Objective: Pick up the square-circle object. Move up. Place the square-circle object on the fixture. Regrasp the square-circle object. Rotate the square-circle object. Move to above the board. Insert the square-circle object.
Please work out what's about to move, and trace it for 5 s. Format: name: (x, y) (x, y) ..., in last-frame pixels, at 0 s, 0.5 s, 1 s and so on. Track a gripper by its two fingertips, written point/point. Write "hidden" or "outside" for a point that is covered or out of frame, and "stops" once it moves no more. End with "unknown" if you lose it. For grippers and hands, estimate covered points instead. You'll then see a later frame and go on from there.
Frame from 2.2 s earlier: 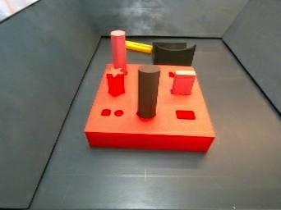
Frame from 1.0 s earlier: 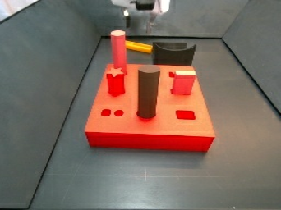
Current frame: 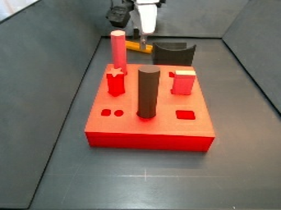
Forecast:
yellow two-pronged square-circle peg: (133, 46) (133, 46) (133, 46) (134, 45) (134, 44) (134, 45) (134, 29) (134, 13) (137, 4) (144, 2) (158, 12)
gripper: (143, 49)/(137, 40) (138, 52)/(137, 42) (133, 51)/(135, 42) (133, 49)/(134, 44) (133, 48)/(134, 44) (133, 48)/(134, 44) (133, 35)/(134, 32) (133, 19)/(134, 15) outside (144, 6)/(142, 3) (163, 18)/(155, 15)

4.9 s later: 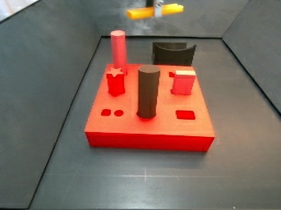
yellow two-pronged square-circle peg: (155, 11) (169, 16) (172, 11) (175, 5) (176, 4) (175, 16) (175, 36) (175, 47) (173, 50) stops
gripper: (159, 17)/(152, 14) (175, 20)/(164, 18) (186, 8)/(172, 9) (187, 5)/(173, 8) (187, 5)/(173, 7) (183, 20)/(170, 20) (181, 43)/(169, 43) (182, 48)/(170, 48) (191, 42)/(164, 41) (197, 19)/(167, 18) (189, 14)/(159, 13)

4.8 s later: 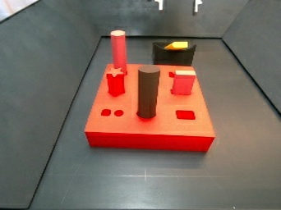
gripper: (195, 14)/(165, 13) (179, 14)/(149, 12) (160, 21)/(130, 19) (150, 48)/(124, 40) (147, 50)/(127, 37) (144, 51)/(132, 34) (141, 52)/(138, 31) (144, 52)/(144, 29) (155, 52)/(155, 30) (165, 52)/(164, 30) (172, 52)/(171, 30)

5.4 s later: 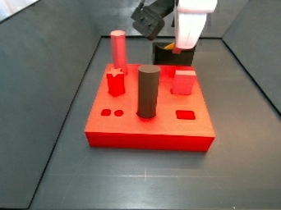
yellow two-pronged square-circle peg: (173, 52) (175, 32) (163, 16) (151, 11) (140, 5) (128, 0) (128, 5) (126, 6) (125, 6) stops
gripper: (177, 52)/(175, 30) (177, 34)/(176, 25) (165, 15)/(164, 5) outside outside outside outside outside outside stops

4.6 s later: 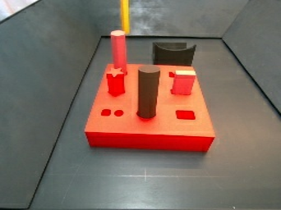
yellow two-pronged square-circle peg: (125, 7) (124, 8) (124, 24) (125, 34) (125, 40) stops
gripper: outside outside (118, 7)/(131, 8) (119, 26)/(132, 26) (119, 28)/(132, 28) (114, 28)/(138, 28) (111, 15)/(140, 14) (109, 1)/(140, 0) (110, 4)/outside (112, 5)/outside (117, 6)/outside

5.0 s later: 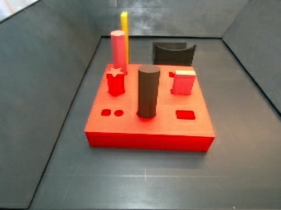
yellow two-pronged square-circle peg: (126, 40) (126, 40) (126, 40) (126, 40) (126, 40) (126, 40) (126, 38) (126, 35) (126, 32) (129, 13) (131, 2)
gripper: (117, 6)/outside (122, 6)/outside (128, 6)/outside (133, 6)/outside (137, 4)/outside (139, 3)/(110, 1) (139, 3)/(109, 2) (139, 22)/(110, 21) (133, 27)/(120, 27) (137, 1)/(124, 1) outside

